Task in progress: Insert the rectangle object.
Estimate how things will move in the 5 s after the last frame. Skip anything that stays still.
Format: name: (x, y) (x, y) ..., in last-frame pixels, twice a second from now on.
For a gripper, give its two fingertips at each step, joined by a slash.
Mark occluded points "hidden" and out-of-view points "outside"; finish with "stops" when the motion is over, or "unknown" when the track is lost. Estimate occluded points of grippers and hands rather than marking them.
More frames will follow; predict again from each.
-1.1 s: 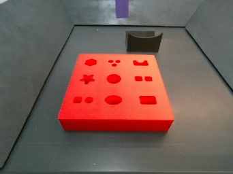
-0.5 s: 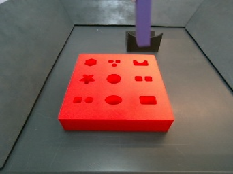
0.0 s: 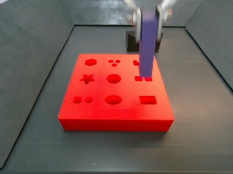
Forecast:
purple rectangular block: (148, 44) (153, 78) (154, 82) (158, 76) (159, 72) (157, 73) (156, 77) (156, 79) (153, 79) (152, 81) (151, 88)
gripper: (158, 36)/(135, 38) (164, 74)/(142, 73) (165, 82)/(144, 76) (167, 75)/(150, 66) (167, 72)/(153, 61) (161, 75)/(154, 63) (156, 82)/(153, 69) (160, 82)/(158, 69) (153, 81)/(152, 68) (152, 83)/(151, 70) (151, 88)/(149, 75)

